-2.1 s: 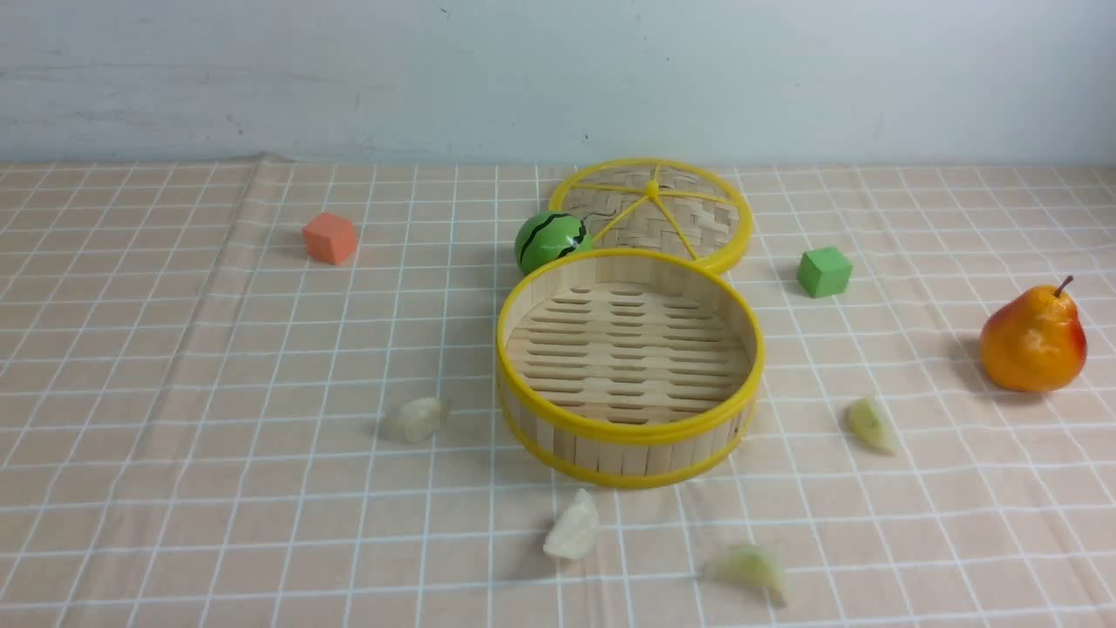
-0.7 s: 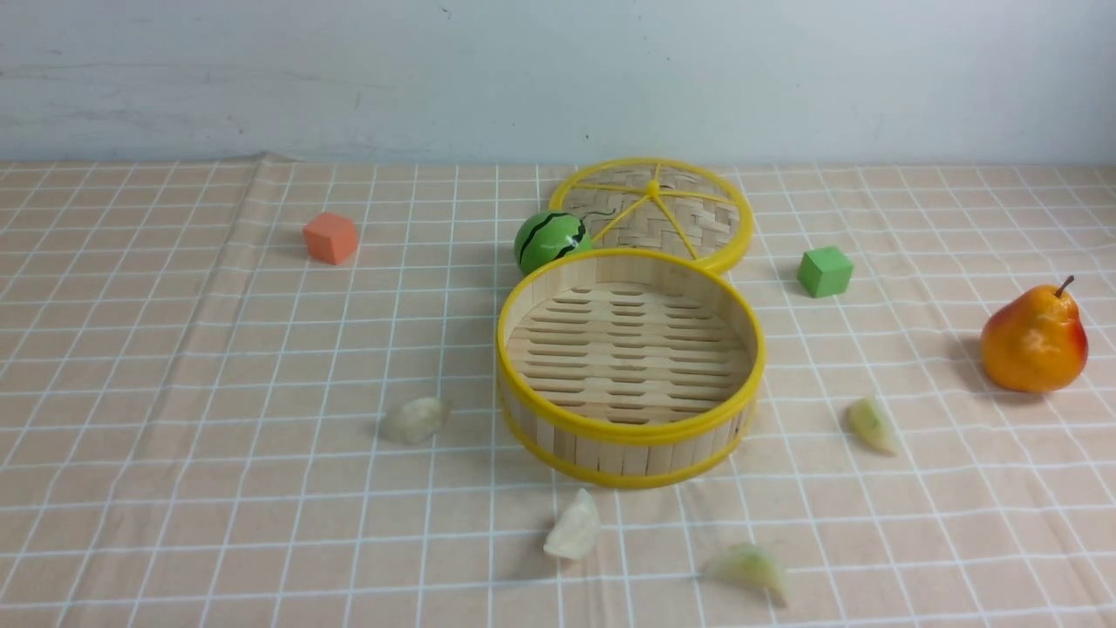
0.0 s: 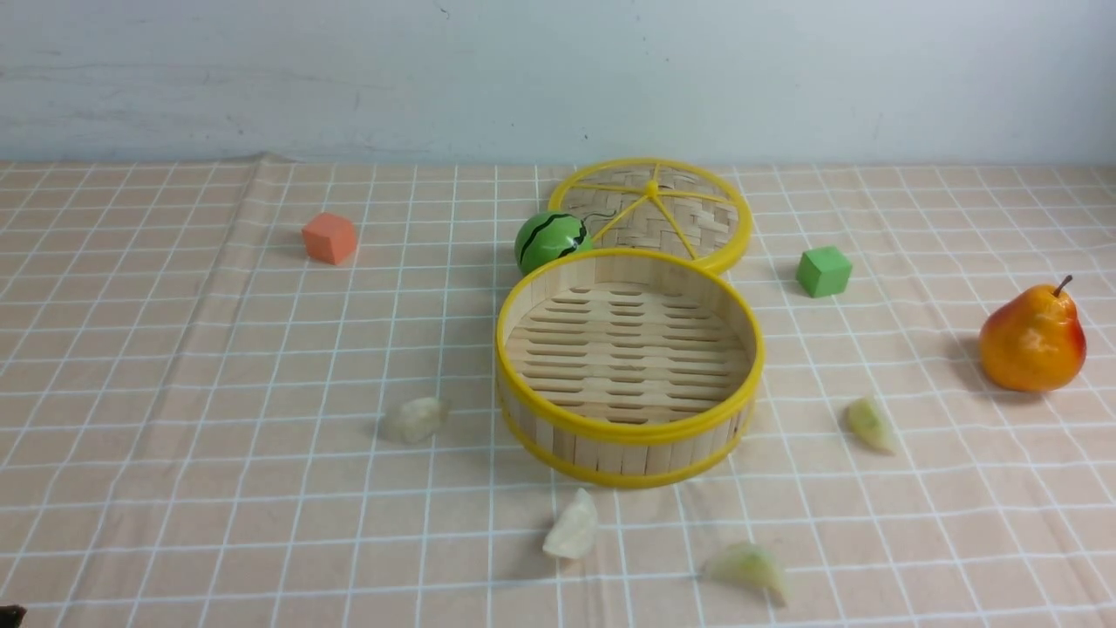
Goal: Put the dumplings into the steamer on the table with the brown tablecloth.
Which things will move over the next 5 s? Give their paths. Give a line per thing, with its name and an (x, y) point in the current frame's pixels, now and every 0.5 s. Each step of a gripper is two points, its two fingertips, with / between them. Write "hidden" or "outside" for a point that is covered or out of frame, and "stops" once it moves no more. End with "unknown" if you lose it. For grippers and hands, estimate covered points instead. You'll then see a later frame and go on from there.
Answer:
white dumpling: (415, 419) (415, 419) (415, 419) (415, 419) (415, 419) (415, 419) hidden (484, 361) (627, 320) (636, 344) (636, 344)
robot's left gripper: outside outside (91, 391)/(91, 391) (331, 376)/(341, 379) (393, 406)/(421, 421) (409, 382)/(432, 398) (405, 407)/(443, 436) (453, 311)/(479, 319) (649, 310)/(679, 315) (611, 325)/(662, 334) (566, 296)/(642, 326)
robot's right gripper: outside outside outside (986, 613)/(986, 613) (979, 587)/(981, 585) (970, 555)/(972, 552) (978, 553)/(982, 549) (982, 552)/(987, 548) (1079, 556)/(1085, 549) (1114, 571)/outside outside

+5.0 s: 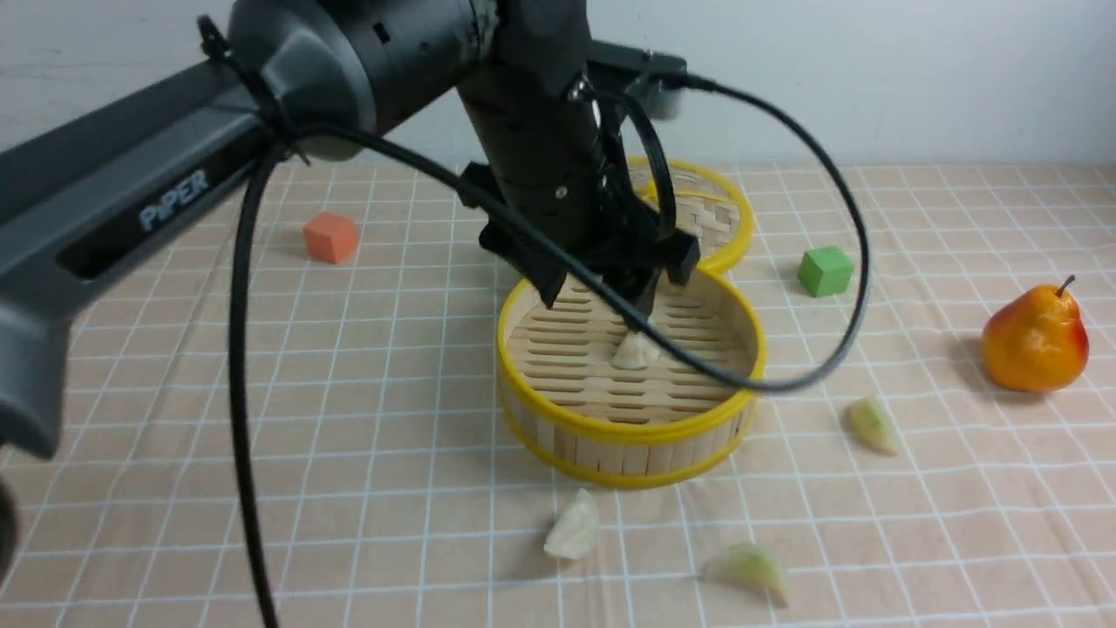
white dumpling: (572, 527) (572, 527) (568, 455) (564, 382) (563, 325) (573, 330) (575, 331) (575, 331) (575, 331) hidden hidden
pale green dumpling: (748, 569) (748, 569) (748, 569) (748, 569) (748, 569) (748, 569) (748, 569) hidden (696, 401) (596, 380) (591, 380)
robot's left gripper: (566, 296)/(642, 326) (533, 476)/(596, 527) (556, 534)/(590, 559) (602, 338)/(642, 354) (558, 330)/(598, 337) (520, 241)/(575, 250) outside (91, 295)/(91, 295) outside outside outside
robot's right gripper: outside outside outside outside outside (1004, 604)/(1036, 573) (778, 559)/(823, 493) (730, 602)/(759, 555) (672, 400)/(694, 379) (577, 383)/(601, 368) (602, 322)/(667, 282)

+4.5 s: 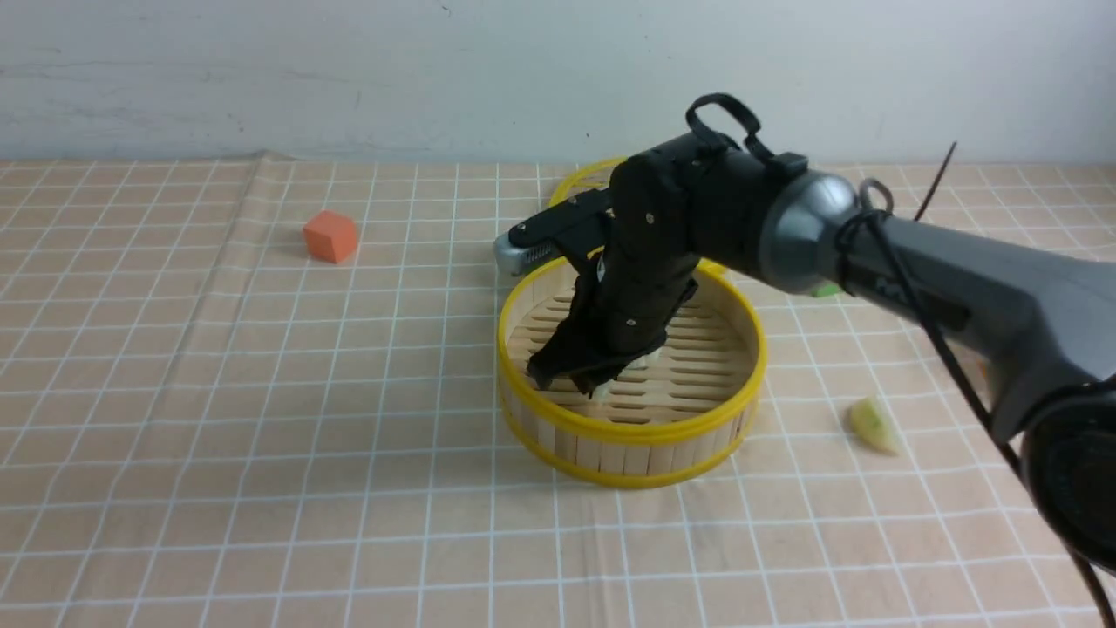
pale green dumpling: (870, 424) (870, 424) (870, 424) (881, 429) (774, 356) (690, 333) (674, 378) (671, 387) stops
robot's left gripper: outside outside outside outside outside outside outside (46, 620)/outside outside outside outside
robot's right gripper: (577, 383)/(601, 368) (602, 322)/(667, 282) (862, 388)/(933, 366) (842, 433)/(896, 423) (788, 328)/(815, 321) (655, 373)/(679, 362) (653, 379)/(700, 358) (778, 193)/(787, 189) outside outside outside

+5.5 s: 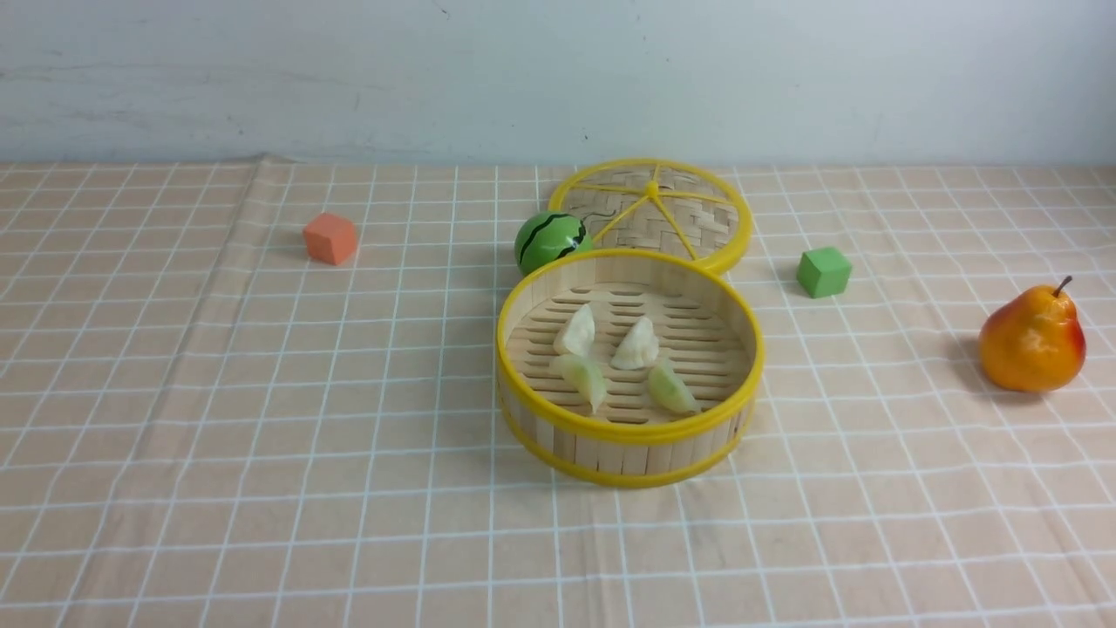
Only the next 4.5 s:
robot's left gripper: outside outside outside outside (108, 611)/(108, 611) outside outside stops

